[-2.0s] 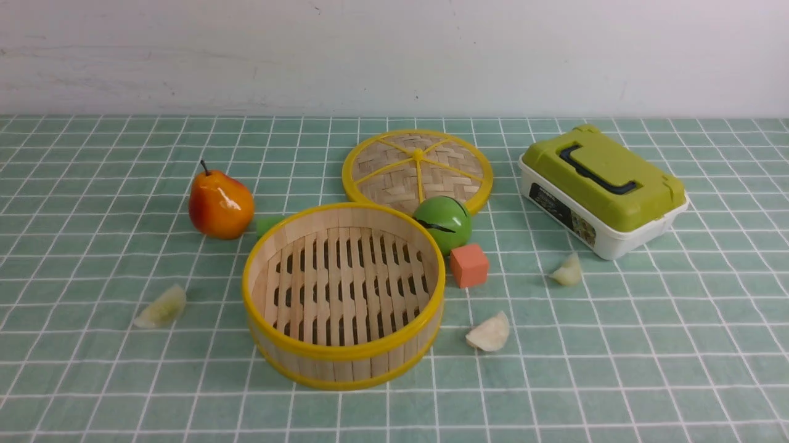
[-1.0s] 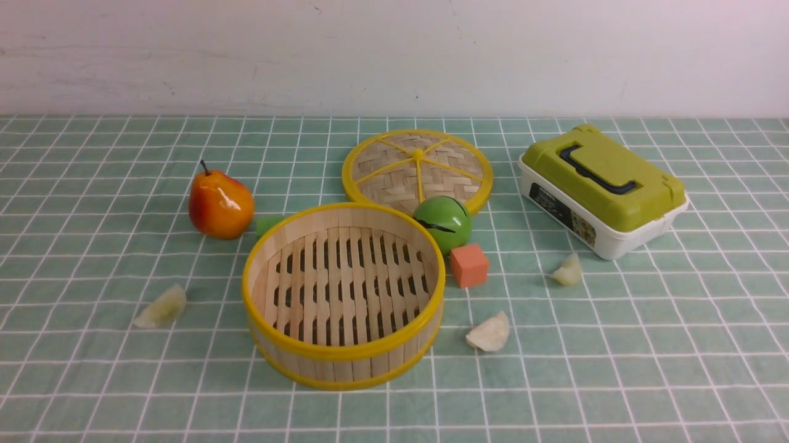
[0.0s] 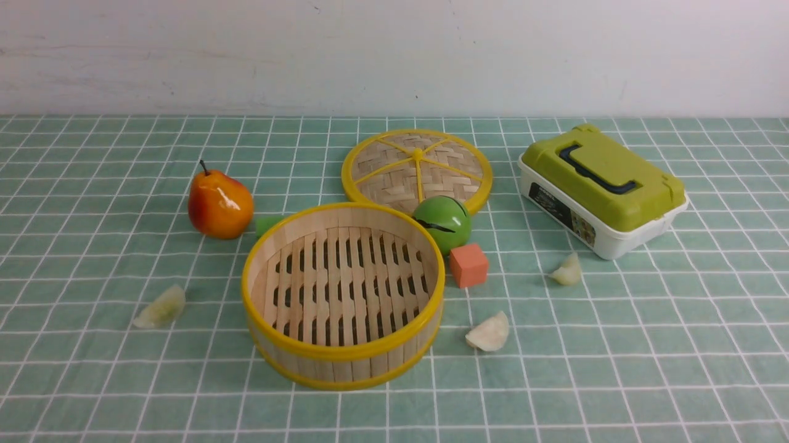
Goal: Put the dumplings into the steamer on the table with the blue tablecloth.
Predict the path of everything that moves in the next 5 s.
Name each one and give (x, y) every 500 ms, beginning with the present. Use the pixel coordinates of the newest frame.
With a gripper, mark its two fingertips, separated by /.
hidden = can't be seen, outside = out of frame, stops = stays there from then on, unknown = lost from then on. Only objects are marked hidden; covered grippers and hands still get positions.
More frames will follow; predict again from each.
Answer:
pale green dumpling: (162, 308) (162, 308) (162, 308) (162, 306) (162, 305) (164, 304) (239, 230) (344, 220) (355, 229) (357, 229) hidden
robot's left gripper: outside outside (136, 310)/(136, 310) (147, 264)/(180, 264) (175, 284)/(202, 293) (180, 285)/(198, 286) (249, 211)/(266, 207) (338, 247)/(342, 247) (334, 148)/(354, 144) (360, 181)/(366, 182) (379, 202)/(399, 223)
robot's right gripper: outside outside (775, 432)/(776, 431) (751, 404)/(753, 404) (750, 397)/(752, 397) (745, 396)/(748, 395) (745, 396)/(748, 395) (741, 394)/(746, 393) (740, 394)/(746, 393) (740, 391)/(747, 389) (740, 388)/(748, 386)

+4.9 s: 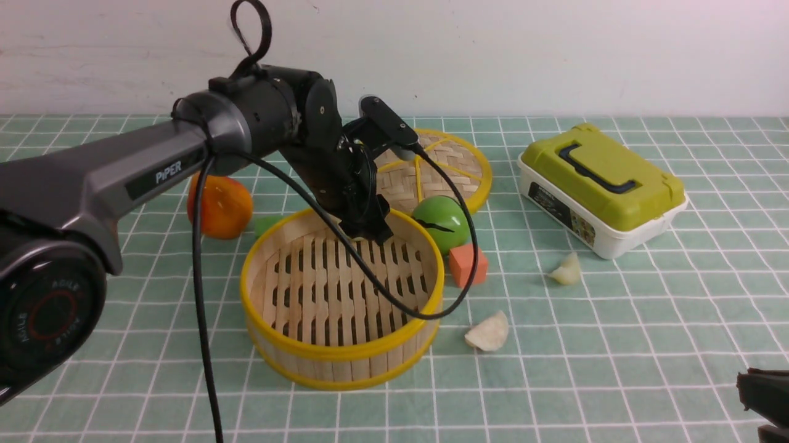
pale green dumpling: hidden hidden (366, 239) (362, 241) (335, 243) (321, 253) (317, 265) (317, 265) (317, 265) (317, 265) (320, 270)
robot's left gripper: (380, 201)/(401, 222) (379, 216)/(390, 225) (367, 199)/(369, 199) (366, 219)/(398, 221) (369, 239)/(385, 240) (322, 246)/(340, 247) (294, 119)/(334, 118) (313, 194)/(346, 191) (307, 197)/(307, 197) (317, 179)/(335, 179) (302, 208)/(342, 208)

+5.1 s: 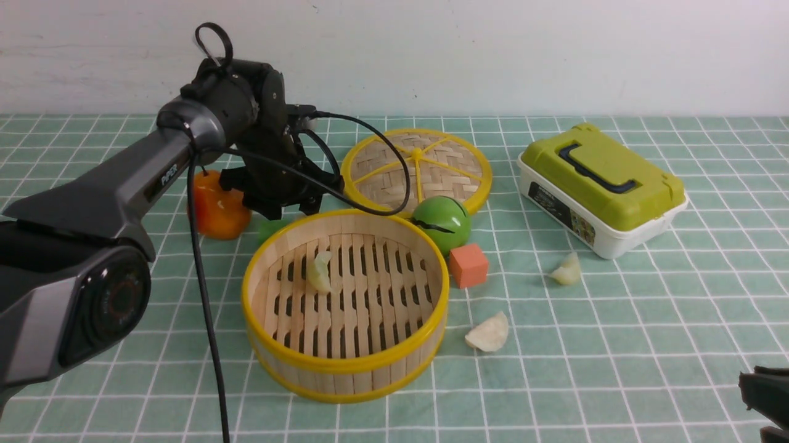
white dumpling: hidden (304, 214) (302, 214) (302, 212) (292, 153) (342, 208) (402, 274) (415, 293) (413, 297) (411, 298) (384, 262)
robot's left gripper: (305, 210)/(337, 210) (309, 191)/(309, 191) (317, 187)/(338, 194) (322, 186)/(333, 189) (311, 122)/(323, 123) (347, 171)/(360, 169) (394, 238)/(394, 238) (430, 248)/(430, 248) (431, 266)/(459, 272) (433, 284)/(454, 288) (390, 234)/(410, 233)

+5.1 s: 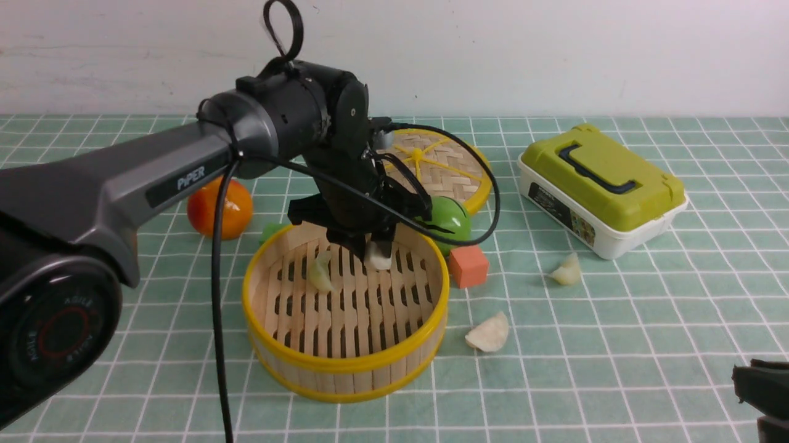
white dumpling: (488, 333) (488, 333) (488, 333) (488, 333) (482, 336) (446, 327) (395, 307) (343, 288) (333, 318) (336, 334) (338, 332)
robot's left gripper: (392, 243)/(412, 241) (370, 231)/(410, 230) outside outside outside outside stops
robot's right gripper: (735, 381)/(752, 377) (727, 378)/(744, 375) (654, 327)/(675, 326) (510, 334)/(534, 330) (476, 326)/(520, 327) (487, 322)/(494, 322) (519, 274)/(520, 274) (386, 221)/(387, 220) (332, 314)/(333, 312) (331, 284)/(352, 249) (573, 265)/(612, 265)

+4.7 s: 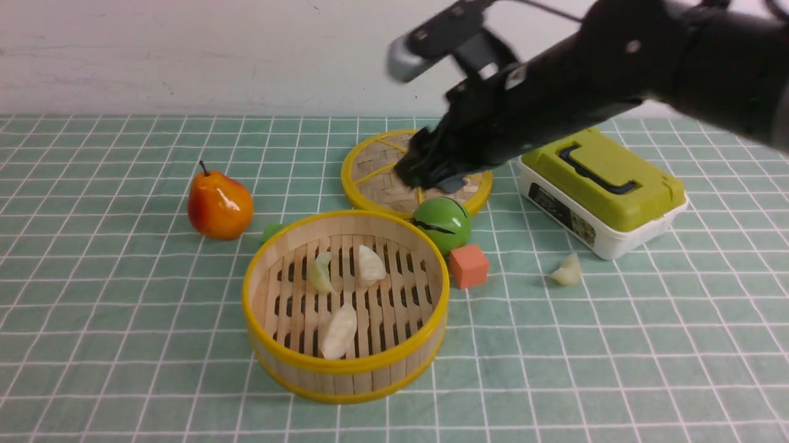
pale green dumpling: (567, 272) (567, 272) (567, 272) hidden hidden (477, 204) (431, 246) (371, 309) (379, 336) (375, 330) (376, 323)
robot's right gripper: (409, 172)/(445, 149) (587, 272)/(624, 281) (548, 264)/(582, 276) (544, 277)/(568, 284) (556, 257)/(578, 257) (542, 230)/(564, 229) (385, 304)/(407, 296) (370, 328)/(394, 320) (359, 319)/(388, 309) (358, 314)/(358, 314) (363, 307)/(365, 306)

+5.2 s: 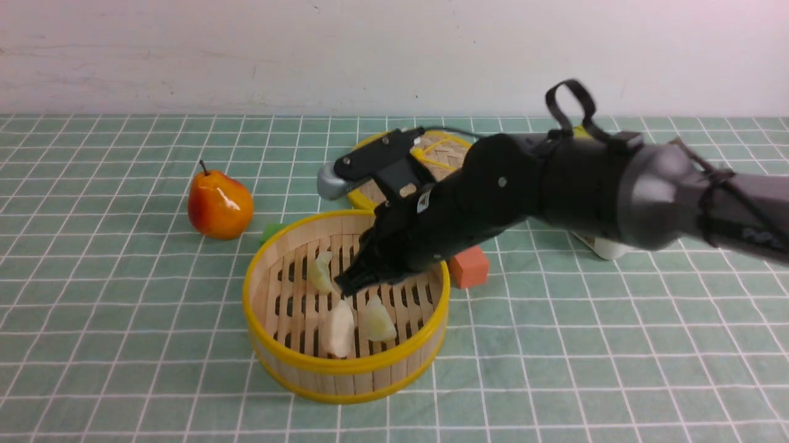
robot's left gripper: outside outside outside outside/(0, 411) outside outside/(1, 416) outside/(1, 416) outside/(4, 418) outside outside outside
robot's right gripper: (358, 264)/(360, 263) (597, 21)/(602, 18) (660, 300)/(662, 299) (744, 333)/(745, 332) outside outside outside stops

